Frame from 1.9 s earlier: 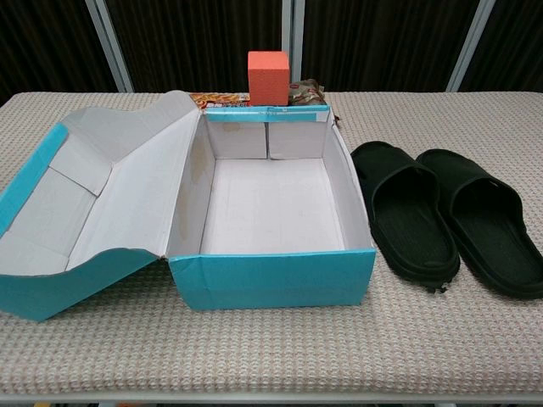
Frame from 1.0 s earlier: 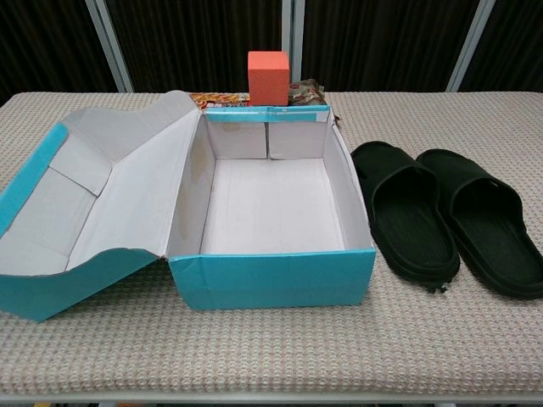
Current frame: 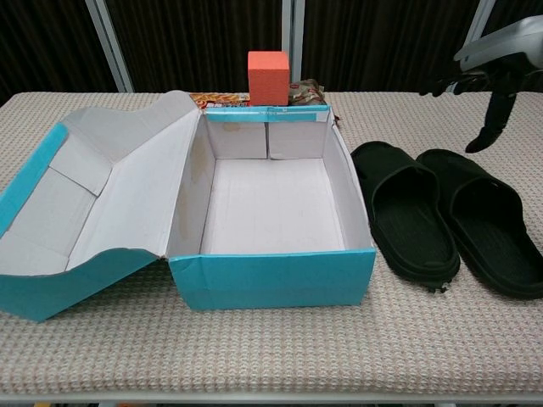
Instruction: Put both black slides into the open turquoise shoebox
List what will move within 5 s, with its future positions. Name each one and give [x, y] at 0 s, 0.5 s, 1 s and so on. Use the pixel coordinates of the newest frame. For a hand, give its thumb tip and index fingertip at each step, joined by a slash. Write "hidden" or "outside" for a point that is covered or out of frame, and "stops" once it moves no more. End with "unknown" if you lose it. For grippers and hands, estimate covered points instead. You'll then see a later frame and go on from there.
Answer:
black slide sandal: [405, 212] [405, 212] [405, 212] [405, 212] [405, 212] [404, 215] [410, 205] [442, 163] [482, 100] [461, 57] [366, 75]
five-fingered robot hand: [467, 150]/[421, 93] [432, 166]/[392, 114] [416, 175]/[382, 122] [409, 176]/[376, 132] [404, 176]/[372, 140] [403, 175]/[374, 145] [410, 162]/[383, 137] [453, 117]/[423, 91] [510, 57]/[479, 30] [528, 30]/[495, 2] outside

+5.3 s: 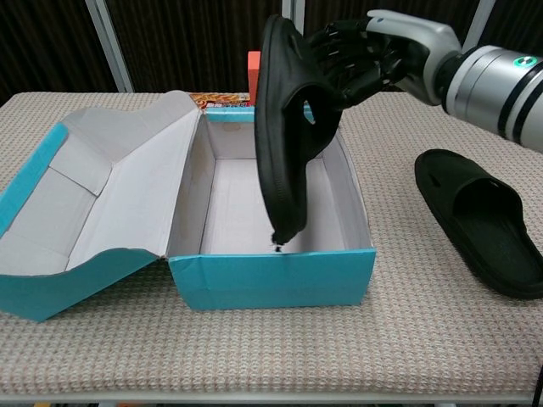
black slide sandal: [290, 121] [227, 138] [215, 145] [221, 155] [230, 159] [235, 174] [238, 193] stops
five-fingered robot hand: [329, 105]/[302, 47] [271, 125]/[250, 67] [256, 134]/[238, 77] [260, 150]/[241, 94] [267, 160]/[246, 103] [267, 171]/[249, 114] [266, 182]/[249, 127] [274, 182]/[252, 118] [316, 148]/[287, 71] [480, 105]/[436, 44] [538, 149]/[486, 92]

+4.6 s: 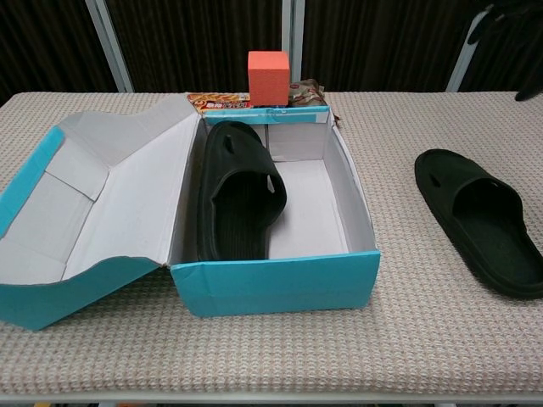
black slide sandal: [482, 223] [482, 223] [482, 223] [482, 223] [482, 223] [482, 223] [482, 223] [482, 222] [481, 211] [483, 179] [485, 72]
five-fingered robot hand: [517, 98]/[469, 42] [541, 161]/[490, 104] [532, 176]/[465, 117] [507, 181]/[442, 127] [489, 186]/[426, 135] [484, 187]/[425, 144] [481, 186]/[430, 153] [479, 182]/[433, 151] [484, 172]/[439, 138] [497, 142]/[453, 101] [530, 30]/[490, 0]

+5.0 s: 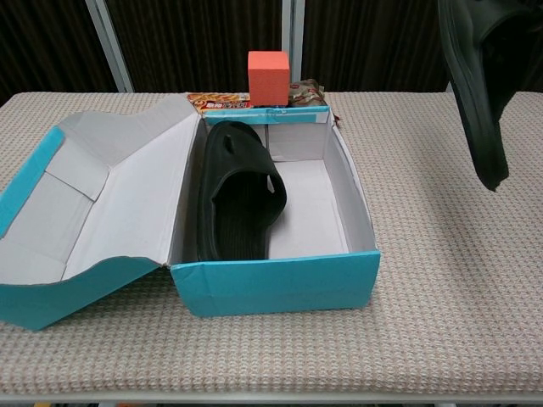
black slide sandal: [238, 196] [238, 196] [238, 196] [240, 199] [244, 199] [244, 202] [248, 202] stops
black slide sandal: [485, 72] [385, 74] [325, 111] [313, 157] [319, 172] [319, 189] [320, 191] [320, 190] [321, 194] stops
turquoise shoebox: [194, 212] [194, 212] [194, 212] [196, 215] [200, 213] [200, 216] [203, 217] stops
five-fingered robot hand: [530, 30]/[490, 0] [421, 43]/[393, 0] [357, 84]/[324, 27] [342, 130]/[303, 76] [348, 147]/[309, 98] [346, 161]/[307, 116] [347, 161]/[309, 95] [319, 147]/[283, 74] [294, 152]/[262, 81] [287, 158]/[258, 88] [409, 77]/[389, 26]

